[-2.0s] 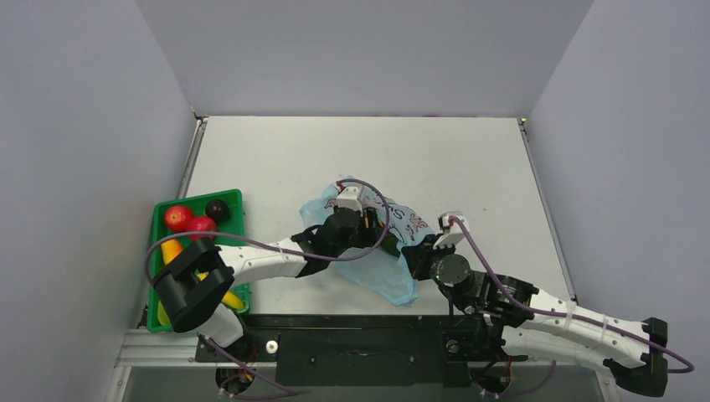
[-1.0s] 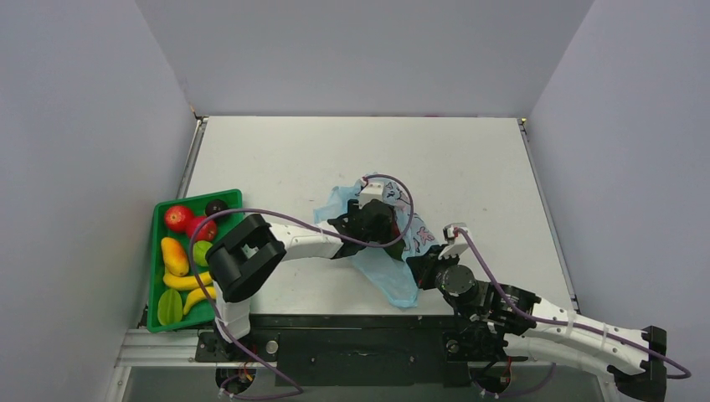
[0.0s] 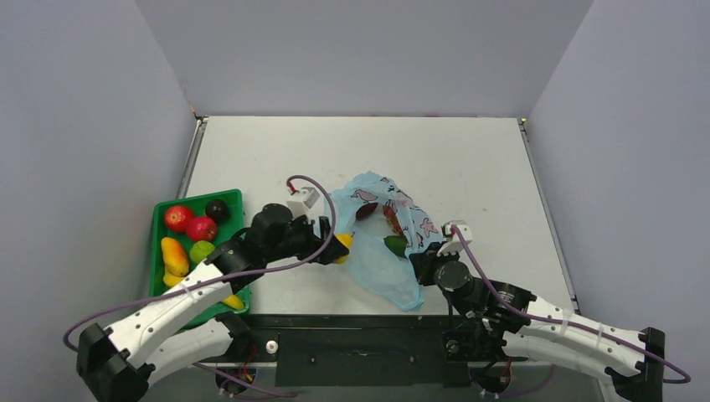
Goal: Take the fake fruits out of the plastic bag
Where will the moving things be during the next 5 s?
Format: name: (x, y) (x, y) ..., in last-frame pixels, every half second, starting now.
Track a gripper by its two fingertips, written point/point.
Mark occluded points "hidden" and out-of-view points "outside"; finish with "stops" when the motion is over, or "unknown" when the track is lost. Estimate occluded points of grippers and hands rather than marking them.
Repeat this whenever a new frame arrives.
yellow lemon: (341, 248) (290, 242) (244, 240) (224, 241) (226, 240) (227, 240) hidden (227, 240) stops
robot's left gripper: (330, 246)/(347, 250) (241, 223)/(264, 216) (217, 241)/(236, 229) (215, 245)/(234, 234) (213, 242)/(238, 227) (232, 222)/(258, 213) (296, 240)/(313, 239) (357, 230)/(375, 234) (367, 220)/(382, 224) (357, 211)/(381, 214) (359, 197)/(385, 199)

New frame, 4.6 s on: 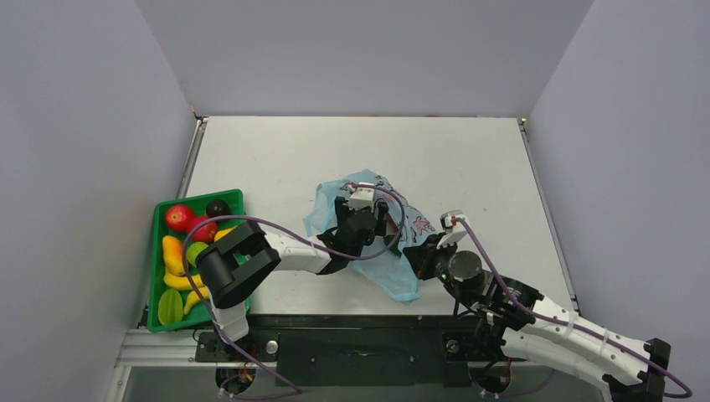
light blue plastic bag: (371, 231) (373, 227) (376, 222) (381, 228) (389, 237) (393, 240) (392, 237) (393, 234) (394, 233) (388, 239) (379, 247)
dark green avocado: (393, 243) (392, 243) (392, 242) (393, 242) hidden hidden (412, 247) hidden hidden hidden (379, 273)
robot's left gripper: (356, 209)/(381, 212) (359, 197)/(383, 199) (365, 197)/(370, 198) (343, 216)/(348, 216) (380, 242)/(394, 247) (398, 237)/(414, 241) (396, 232)/(414, 240) (403, 226)/(424, 236) (401, 231)/(423, 240) (396, 245)/(410, 250) (381, 248)/(402, 256)
robot's right gripper: (404, 249)/(404, 249) (404, 248)/(404, 248) (405, 250)/(405, 250) (390, 267)/(390, 267) (431, 269)/(431, 269) (433, 273)/(433, 273) (433, 262)/(433, 262) (434, 261)/(434, 261) (435, 260)/(435, 260) (434, 263)/(434, 263) (412, 282)/(412, 282)

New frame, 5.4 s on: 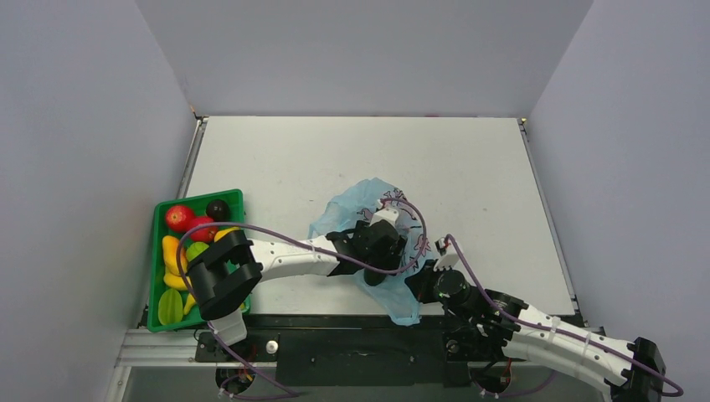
light blue plastic bag: (377, 247) (376, 248) (373, 249) (372, 249) (372, 249) (372, 249) (369, 245) (365, 240) (348, 241) (359, 252) (375, 256)
dark green avocado: (375, 273) (372, 273) hidden (302, 207) hidden hidden hidden hidden hidden (232, 268) hidden
bunch of red grapes: hidden hidden hidden hidden hidden hidden hidden (386, 229) hidden (378, 249) (383, 244)
robot's left gripper: (372, 253)/(396, 263) (368, 268)/(383, 274) (363, 245)/(379, 250) (266, 210)/(283, 208) (221, 244)/(237, 235) (215, 249)/(230, 238) (204, 251)/(230, 231) (228, 238)/(255, 224) (310, 246)/(327, 249) (351, 259)/(368, 264) (367, 255)/(384, 259)
robot's right gripper: (406, 280)/(406, 280) (405, 279)/(405, 279) (405, 280)/(405, 280) (404, 280)/(404, 280) (404, 280)/(404, 280) (404, 279)/(404, 279) (405, 279)/(405, 279) (402, 271)/(402, 271) (363, 270)/(363, 270) (372, 283)/(372, 283) (405, 276)/(405, 276)

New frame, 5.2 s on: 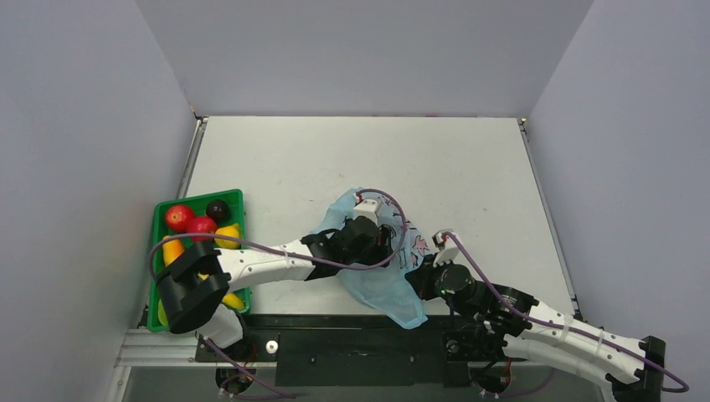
light blue plastic bag: (377, 255) (378, 257) (379, 253) (380, 250) (378, 249) (375, 248) (372, 246) (368, 244) (364, 242) (360, 241) (352, 242)
bunch of red grapes: (386, 241) hidden (392, 241) (386, 244) (325, 224) (249, 197) (224, 211) (215, 222) (206, 234) (202, 240) (201, 242)
robot's left gripper: (373, 249)/(391, 252) (376, 247)/(394, 250) (388, 248)/(389, 249) (389, 261)/(391, 261) (346, 246)/(348, 247) (253, 203)/(256, 202) (209, 237)/(211, 236) (205, 241)/(207, 240) (188, 251)/(213, 232) (233, 222)/(258, 215) (349, 243)/(367, 257)
robot's right gripper: (406, 275)/(406, 275) (407, 273)/(407, 273) (409, 272)/(409, 272) (412, 268)/(412, 268) (413, 268)/(413, 268) (413, 269)/(413, 269) (412, 266)/(412, 266) (407, 265)/(407, 265) (402, 262)/(402, 262) (398, 261)/(398, 261) (380, 264)/(380, 264)

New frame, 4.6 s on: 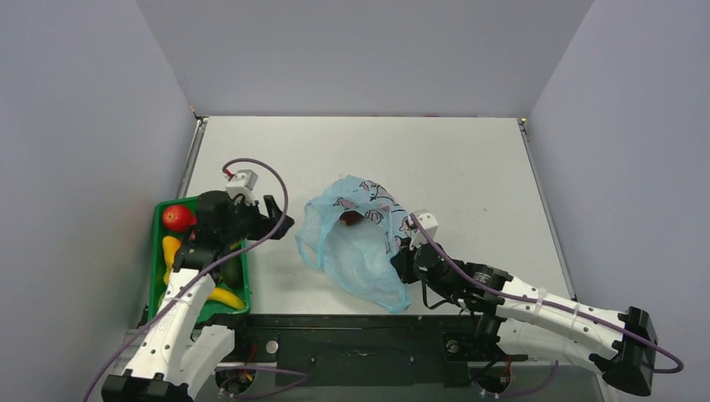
light blue plastic bag: (358, 241) (350, 243) (341, 244) (346, 247) (352, 250) (357, 241) (366, 238) (359, 249) (356, 259) (362, 253) (365, 248)
dark maroon fruit: (351, 217) (345, 225) (340, 233) hidden hidden hidden hidden hidden hidden hidden hidden
robot's left gripper: (272, 219)/(293, 220) (354, 241)/(372, 251) (345, 242)/(361, 250) (338, 242)/(360, 249) (339, 223)/(364, 227) (339, 215)/(365, 220) (355, 207)/(361, 208) (326, 218)/(341, 219) (329, 235)/(350, 238) (332, 232)/(354, 235) (325, 236)/(345, 236)
robot's right gripper: (392, 260)/(392, 260) (378, 266)/(378, 266) (369, 271)/(369, 271) (377, 276)/(377, 276) (382, 275)/(382, 275) (384, 276)/(384, 276) (389, 278)/(389, 278) (375, 299)/(375, 299) (375, 297)/(375, 297) (390, 280)/(406, 271) (378, 239)/(406, 225)

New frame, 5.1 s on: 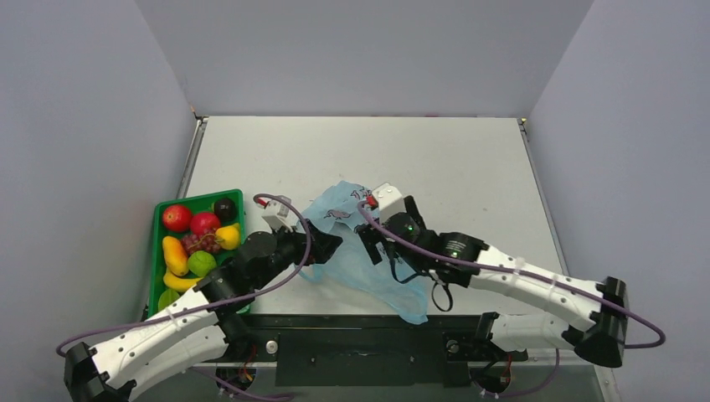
light blue plastic bag: (364, 249) (356, 251) (338, 256) (343, 265) (338, 262) (320, 257) (314, 256) (319, 251) (324, 236) (330, 230) (334, 241)
robot's left gripper: (321, 238)/(341, 238) (303, 253)/(319, 253) (314, 257)/(327, 258) (330, 254)/(341, 254) (330, 244)/(338, 243) (296, 237)/(314, 231) (294, 228)/(317, 221) (294, 228)/(316, 221) (306, 218)/(331, 209) (321, 204)/(336, 201) (330, 225)/(345, 226)
robot's right gripper: (370, 240)/(397, 224) (347, 223)/(352, 219) (329, 216)/(329, 216) (332, 218)/(332, 218) (332, 216)/(332, 216) (330, 217)/(330, 217) (327, 224)/(327, 224) (336, 229)/(336, 229) (341, 225)/(341, 225) (352, 230)/(352, 230) (368, 239)/(368, 239)

